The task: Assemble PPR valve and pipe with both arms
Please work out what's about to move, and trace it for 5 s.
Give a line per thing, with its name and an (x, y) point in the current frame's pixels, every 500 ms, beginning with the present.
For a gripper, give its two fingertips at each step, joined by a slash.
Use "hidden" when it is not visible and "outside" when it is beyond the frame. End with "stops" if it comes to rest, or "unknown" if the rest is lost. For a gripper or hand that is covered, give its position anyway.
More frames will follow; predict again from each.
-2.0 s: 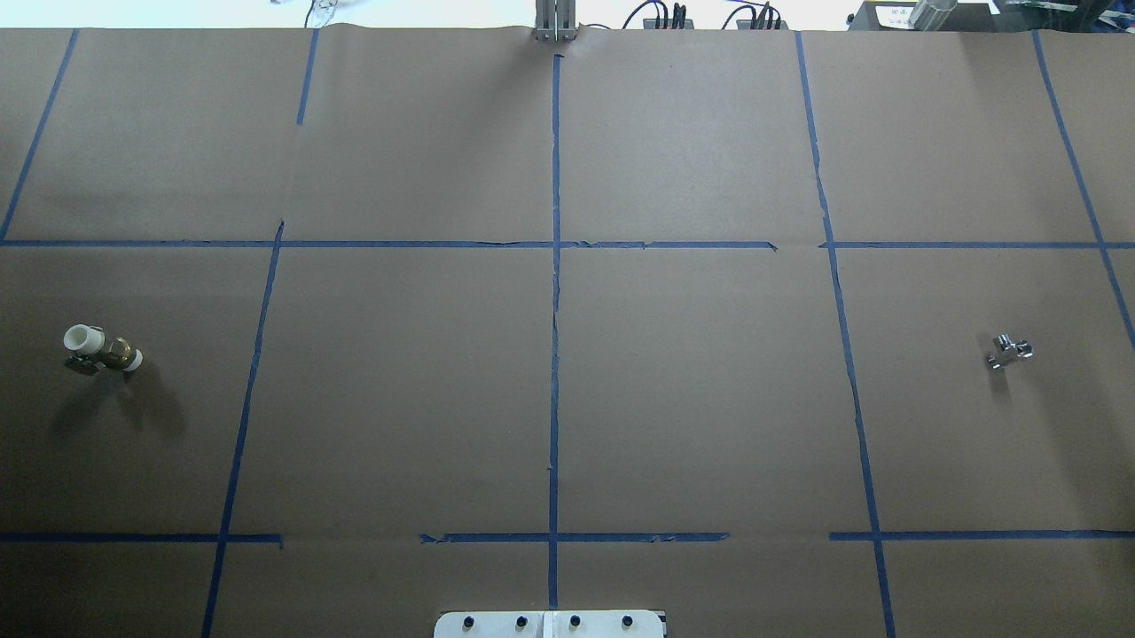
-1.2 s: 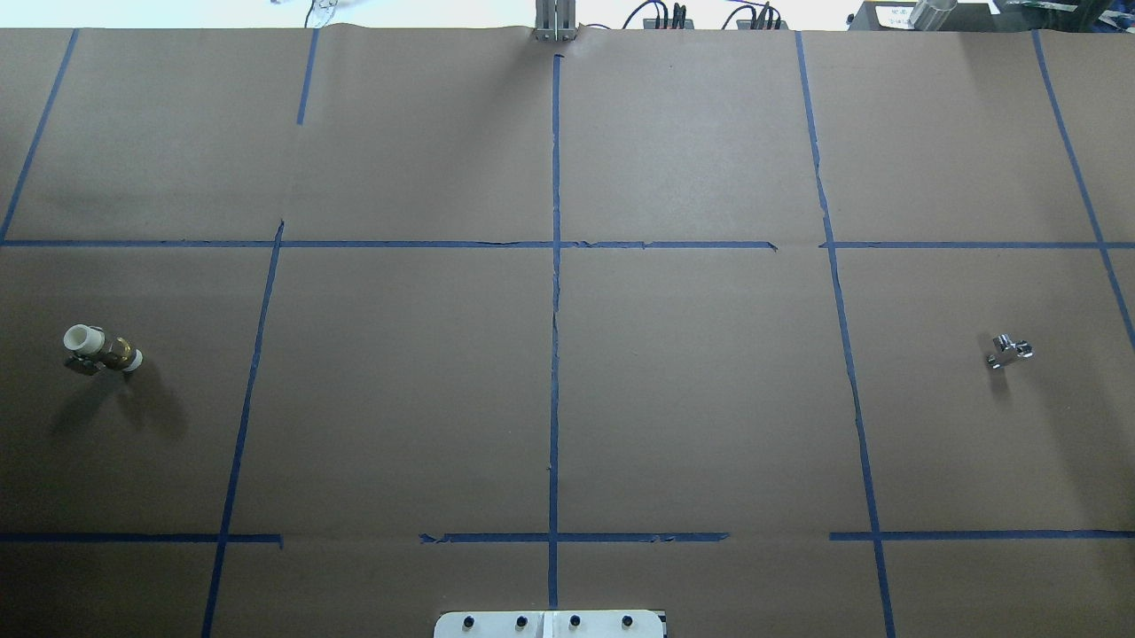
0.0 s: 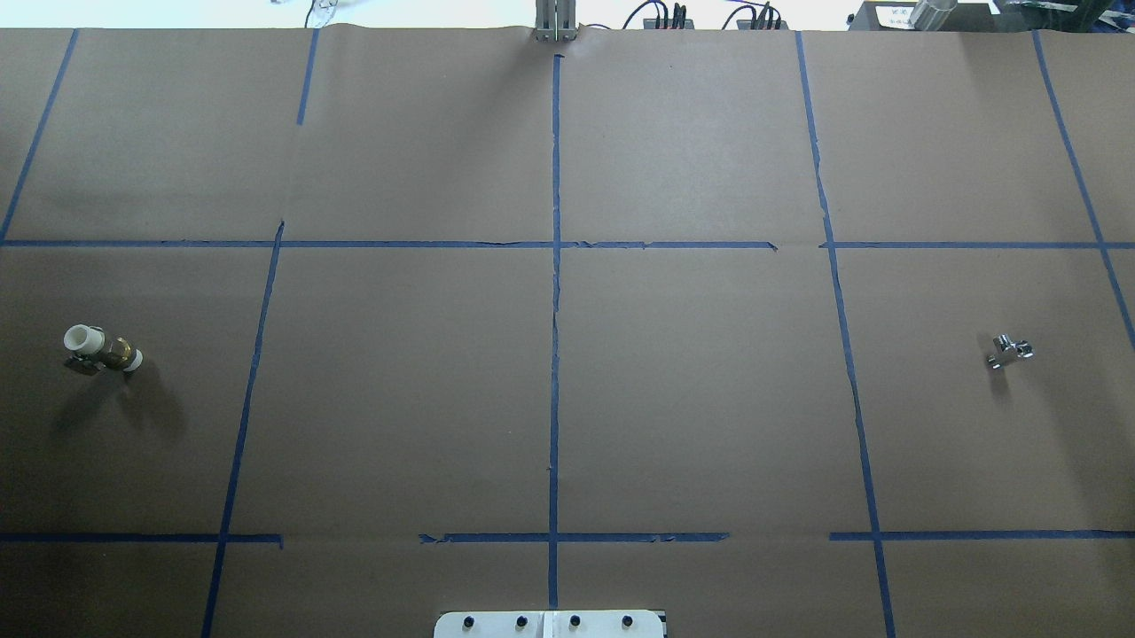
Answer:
white and brass PPR valve: (103, 349) (103, 349) (103, 349) (103, 349) (103, 349) (105, 349) (176, 309) (294, 291) (481, 331) (562, 335) (561, 346)
robot's left gripper: outside (2, 323)/(71, 319) (69, 334)/(138, 329) (63, 340)/(133, 336) (65, 345)/(125, 341) (84, 343)/(111, 341) (110, 313)/(137, 312) (273, 280)/(299, 280) (467, 322)/(495, 321) (552, 324)/(579, 323) (553, 337)/(579, 337)

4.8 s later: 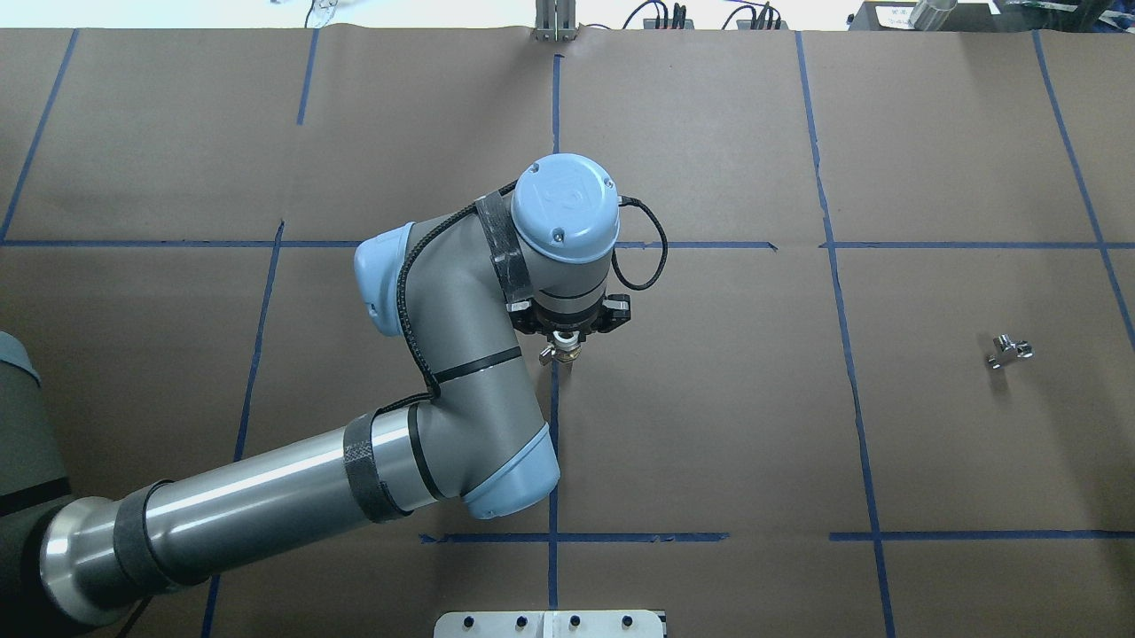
small chrome pipe fitting: (1009, 351) (1009, 351) (1009, 351) (1009, 351) (1009, 351) (1009, 351) (1009, 351) (1009, 351) (1008, 351) (944, 334) (786, 320)
robot's left gripper: (554, 335)/(581, 335) (550, 338)/(577, 338) (540, 340)/(576, 339) (528, 333)/(599, 331) (503, 326)/(579, 319) (470, 329)/(547, 317) (470, 327)/(548, 315) (470, 327)/(548, 314) (470, 326)/(549, 313) (457, 330)/(536, 317) (405, 345)/(484, 332)
robot's right gripper: outside outside outside outside (1056, 339)/(1114, 330) (1001, 355)/(1061, 342) (990, 356)/(1049, 344) (983, 353)/(1032, 343) (996, 355)/(1013, 352) (944, 337)/(962, 338) (763, 304)/(781, 311)

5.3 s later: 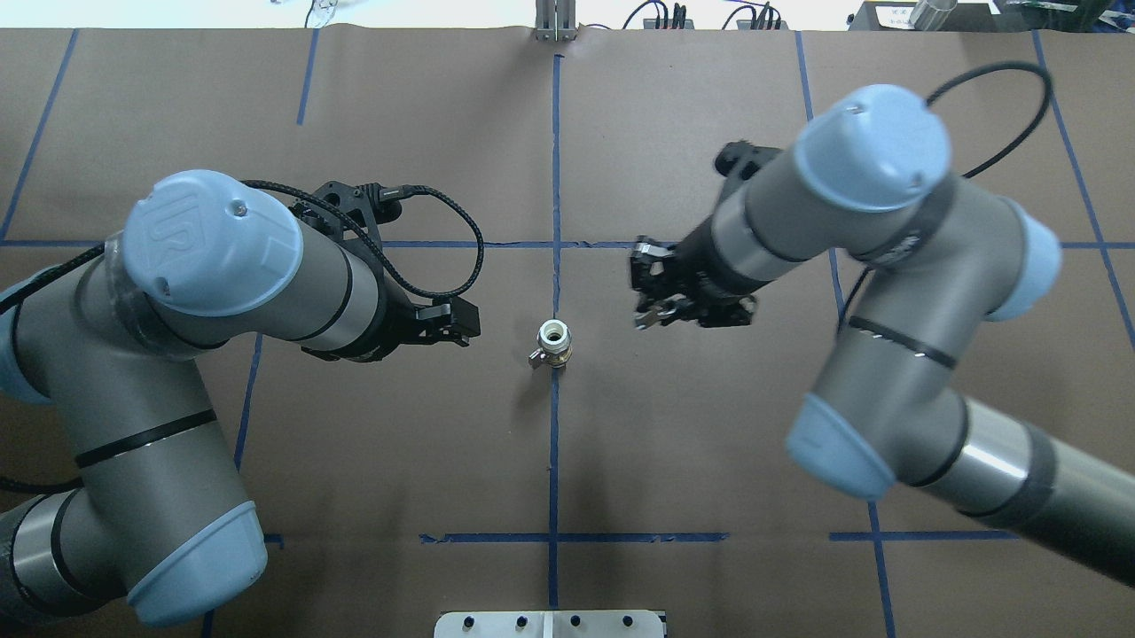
small chrome pipe fitting: (660, 314) (621, 318) (581, 323) (555, 326) stops
robot's left gripper: (385, 351)/(464, 338) (367, 359)/(445, 346) (354, 367)/(431, 354) (354, 367)/(431, 355) (355, 367)/(432, 355) (356, 367)/(432, 354) (354, 366)/(431, 354) (303, 356)/(380, 356) (176, 319)/(251, 336) outside/(50, 297) outside
robot's right gripper: (643, 306)/(662, 317) (554, 317)/(573, 329) (539, 319)/(558, 330) (546, 316)/(564, 326) (546, 317)/(565, 328) (539, 313)/(570, 331) (528, 295)/(588, 331) (676, 293)/(747, 327) (888, 268)/(966, 283) (1095, 263)/outside outside

